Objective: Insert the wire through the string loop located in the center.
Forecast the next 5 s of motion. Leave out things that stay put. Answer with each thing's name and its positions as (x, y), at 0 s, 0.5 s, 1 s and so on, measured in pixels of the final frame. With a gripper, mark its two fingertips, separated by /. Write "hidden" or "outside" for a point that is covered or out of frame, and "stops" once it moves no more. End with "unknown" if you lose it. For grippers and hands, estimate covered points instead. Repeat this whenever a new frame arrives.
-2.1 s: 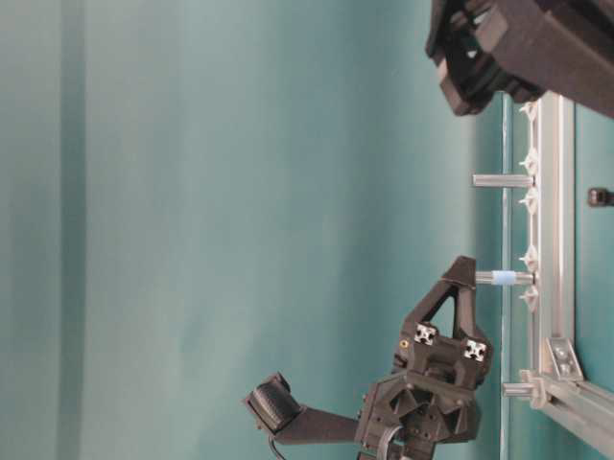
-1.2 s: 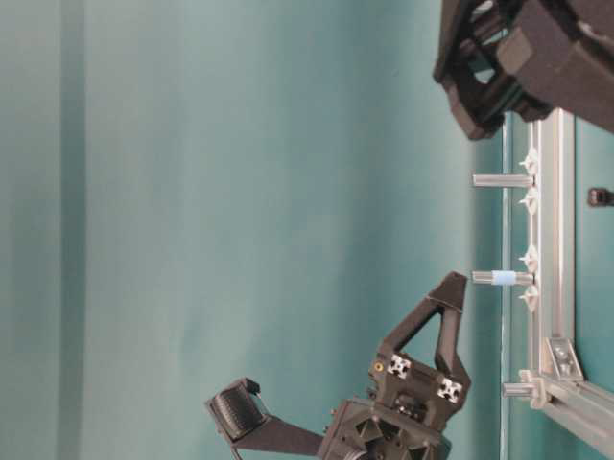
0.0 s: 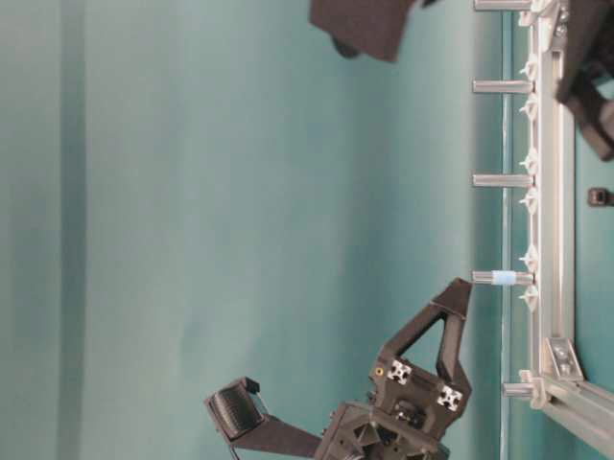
left gripper: (465, 281)/(463, 280) (481, 293)/(479, 292) (485, 298)/(483, 297) (489, 301)/(487, 300) (490, 302)/(488, 301) (492, 304)/(490, 303) (490, 304)/(488, 303) (490, 304)/(488, 303) (491, 304)/(489, 303) (494, 306)/(492, 305) (501, 310)/(500, 309)

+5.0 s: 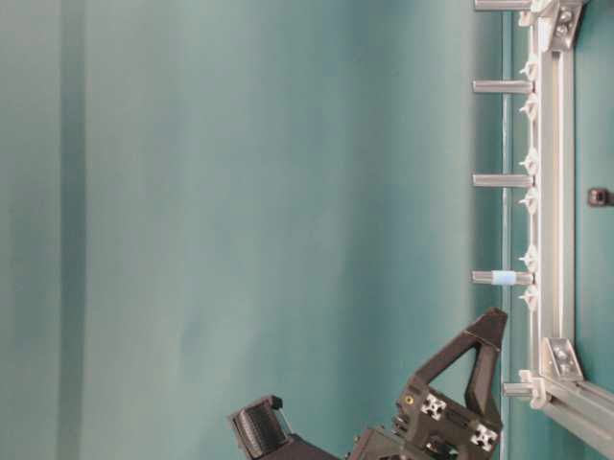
left gripper: (502, 310)/(500, 310) (507, 312)/(506, 310) (532, 346)/(529, 344) (571, 381)/(566, 379) (601, 358)/(596, 354) (602, 356)/(597, 353) (600, 355)/(596, 352) (595, 350)/(590, 346) (589, 345)/(584, 341) (599, 314)/(593, 310) (612, 303)/(606, 298)

